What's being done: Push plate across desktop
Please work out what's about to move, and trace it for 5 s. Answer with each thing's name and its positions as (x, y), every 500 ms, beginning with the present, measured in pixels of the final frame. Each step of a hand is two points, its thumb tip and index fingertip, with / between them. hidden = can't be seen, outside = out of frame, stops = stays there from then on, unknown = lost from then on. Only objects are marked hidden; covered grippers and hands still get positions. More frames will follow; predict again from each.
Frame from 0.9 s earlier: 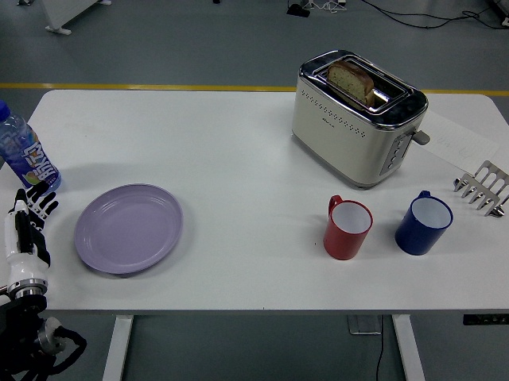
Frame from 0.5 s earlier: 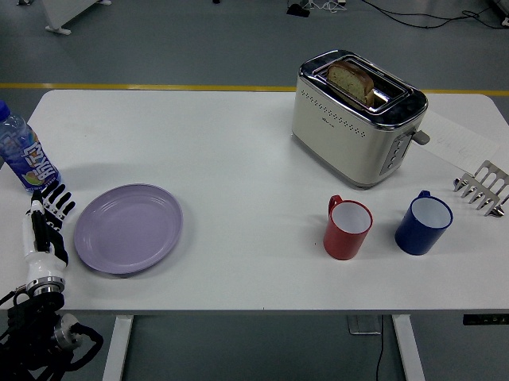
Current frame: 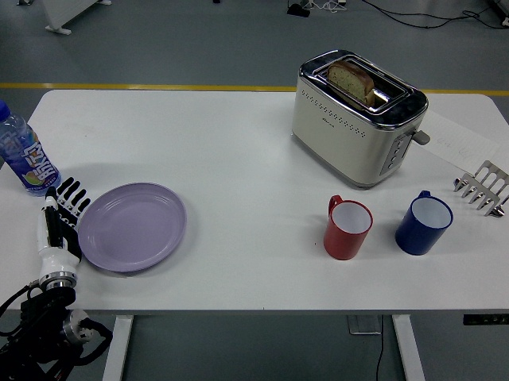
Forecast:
purple plate: (132, 227) (143, 224) (162, 223) (185, 228) (211, 234) (231, 241) (248, 246) (259, 251) stops
black and white robot hand: (52, 188)/(72, 179) (68, 188)/(89, 179) (90, 184)/(112, 177) (117, 185)/(139, 178) (147, 186)/(169, 181) (171, 186)/(193, 183) (192, 187)/(215, 185) (204, 187)/(227, 186) (204, 189)/(227, 188) (167, 176)/(190, 173) (100, 158)/(125, 153)

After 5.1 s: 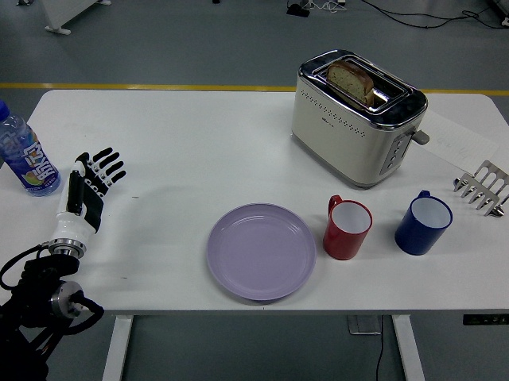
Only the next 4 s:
black and white robot hand: (85, 155)/(111, 149) (36, 168)/(67, 160) (7, 175)/(37, 166) (1, 180)/(30, 171) (2, 181)/(31, 173) (2, 180)/(32, 171) (2, 179)/(31, 170) (2, 180)/(32, 171) (3, 183)/(33, 174)

